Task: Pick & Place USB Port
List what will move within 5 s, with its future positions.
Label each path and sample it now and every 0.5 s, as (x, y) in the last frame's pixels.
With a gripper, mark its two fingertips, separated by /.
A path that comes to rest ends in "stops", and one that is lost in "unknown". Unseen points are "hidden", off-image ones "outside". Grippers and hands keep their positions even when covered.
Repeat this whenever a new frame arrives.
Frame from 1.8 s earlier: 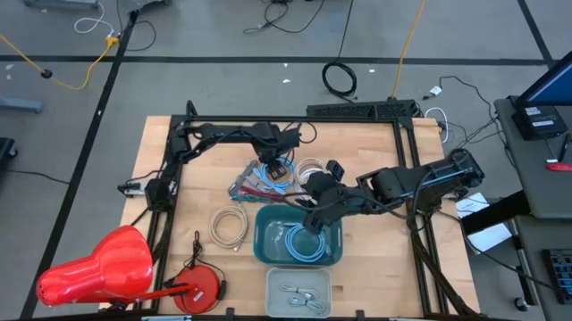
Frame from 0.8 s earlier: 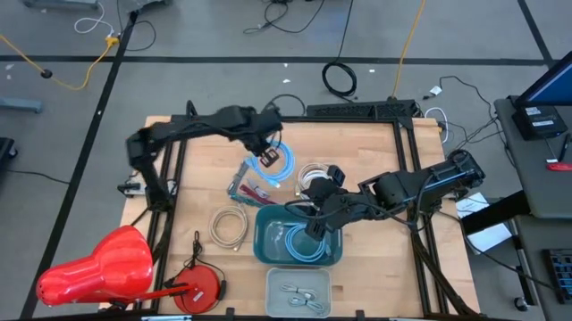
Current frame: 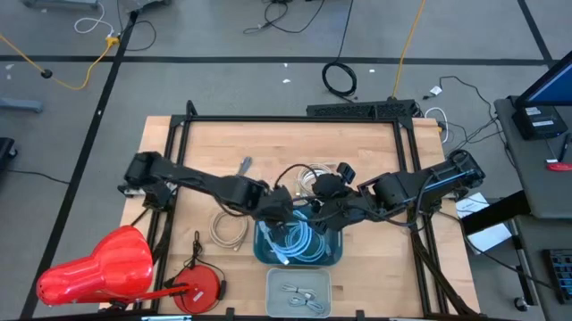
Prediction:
bundled grey cable: (240, 176) (240, 176) (240, 176) (240, 176) (240, 176) (237, 172) (234, 168) (241, 155) (267, 173) (276, 177) (278, 183)
robot's left gripper: (279, 212)/(279, 214) (279, 212)/(280, 213) (277, 208)/(281, 215) (255, 179)/(261, 185) (230, 165)/(236, 170) (232, 176)/(238, 180) (231, 173)/(231, 173) (241, 158)/(241, 158) (267, 177)/(267, 177) (277, 178)/(277, 178) (277, 182)/(277, 183)
robot's right gripper: (305, 197)/(311, 186) (304, 197)/(311, 187) (305, 198)/(311, 188) (304, 198)/(311, 187) (305, 195)/(312, 184) (304, 195)/(311, 184) (295, 194)/(302, 184) (277, 178)/(281, 172) (280, 163)/(279, 160) (279, 170)/(278, 167) (279, 171)/(279, 171)

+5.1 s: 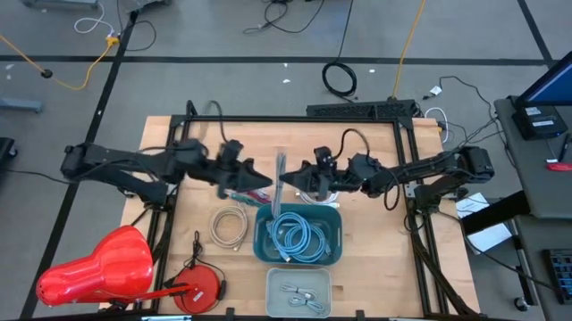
bundled grey cable: (278, 185) (303, 249) hidden hidden (299, 284) hidden hidden (299, 284) stops
robot's left gripper: (272, 183)/(270, 184) (250, 172)/(247, 175) (264, 209)/(264, 212) (251, 230)/(251, 233) (240, 237)/(240, 240) (240, 237)/(239, 241) (240, 237)/(239, 241) (243, 220)/(243, 224) (236, 190)/(240, 193) (239, 184)/(242, 188) (241, 184)/(243, 189)
robot's right gripper: (279, 174)/(279, 174) (302, 242)/(302, 242) (305, 287)/(305, 287) (298, 296)/(298, 295) (296, 283)/(296, 283) (299, 284)/(299, 283) (295, 290)/(295, 279) (285, 272)/(285, 261) (301, 206)/(303, 196) (310, 174)/(316, 164) (319, 173)/(325, 165)

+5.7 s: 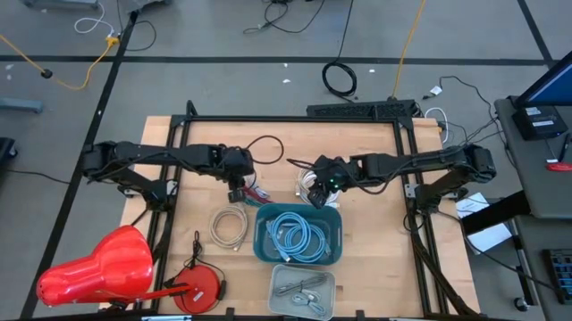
coiled beige cable: (313, 178) (313, 178) (313, 178) (310, 181) (307, 185) (308, 184) (307, 184) (306, 184) (307, 182) (304, 179) (300, 175)
robot's left gripper: (243, 176)/(245, 182) (245, 189)/(247, 195) (247, 196)/(249, 202) (246, 196)/(248, 202) (246, 199)/(247, 204) (246, 197)/(248, 203) (247, 196)/(249, 201) (250, 193)/(253, 198) (250, 194)/(252, 199) (248, 196)/(250, 201) (254, 182)/(257, 186)
robot's right gripper: (308, 186)/(313, 180) (323, 173)/(330, 167) (324, 174)/(330, 171) (318, 183)/(324, 179) (321, 189)/(321, 189) (320, 168)/(320, 168) (317, 176)/(318, 175) (318, 186)/(324, 180) (318, 189)/(324, 183) (317, 178)/(317, 178) (307, 171)/(307, 171)

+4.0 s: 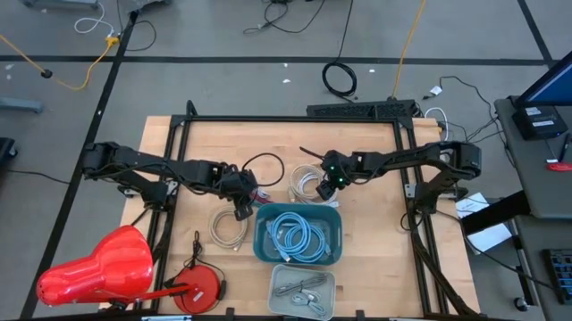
coiled beige cable: (307, 182) (304, 179) (300, 175) (299, 174) (299, 173) (299, 173) (299, 175) (300, 178) (298, 181) (294, 184) (291, 221)
robot's left gripper: (250, 194)/(252, 199) (248, 196)/(250, 201) (254, 182)/(257, 186) (274, 167)/(278, 168) (289, 168)/(293, 170) (277, 167)/(281, 169) (286, 162)/(293, 167) (280, 169)/(290, 176) (282, 175)/(284, 176) (280, 160)/(282, 161) (283, 210)/(284, 212)
robot's right gripper: (318, 189)/(324, 183) (317, 178)/(317, 178) (307, 171)/(307, 171) (324, 157)/(324, 157) (320, 168)/(320, 168) (329, 173)/(329, 173) (327, 180)/(327, 180) (328, 177)/(328, 177) (330, 178)/(330, 178) (332, 174)/(332, 174) (339, 164)/(339, 164)

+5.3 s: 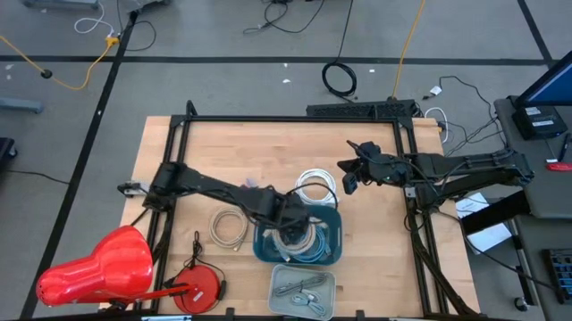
bundled lavender cable: (257, 188) hidden (257, 188) (257, 188) (257, 188) (257, 188) (257, 188) (257, 188) (255, 189) (253, 187) (263, 170)
robot's left gripper: (285, 213)/(286, 215) (279, 210)/(285, 218) (242, 163)/(249, 168) (237, 178)/(242, 179) (249, 180)/(255, 181) (255, 174)/(260, 177) (241, 181)/(242, 186) (243, 181)/(243, 186) (253, 178)/(253, 184) (250, 184)/(250, 189) (255, 167)/(255, 167)

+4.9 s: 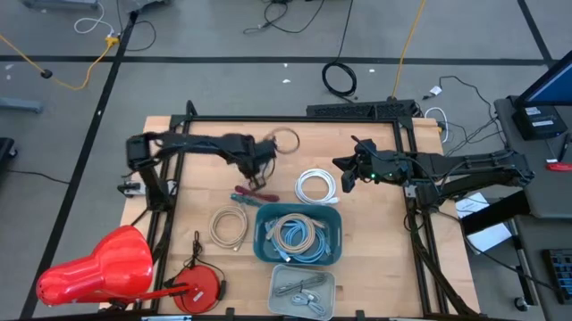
bundled lavender cable: (257, 177) (286, 146) (294, 164) (300, 168) (300, 172) (304, 202) (300, 257) (284, 284) hidden hidden (308, 296)
robot's left gripper: (251, 172)/(251, 173) (285, 152)/(285, 152) (293, 169)/(293, 169) (299, 175)/(299, 175) (300, 177)/(300, 177) (284, 185)/(281, 190) (243, 185)/(240, 190) (240, 211)/(238, 217) (233, 217)/(232, 224) (231, 197)/(233, 203) (233, 174)/(238, 178)
robot's right gripper: (332, 160)/(332, 160) (324, 161)/(327, 159) (299, 173)/(302, 166) (298, 172)/(300, 166) (299, 170)/(299, 169) (298, 188)/(299, 188) (305, 268)/(305, 268) (304, 285)/(304, 284) (311, 298)/(311, 294) (299, 301)/(301, 284) (283, 249)/(288, 234)

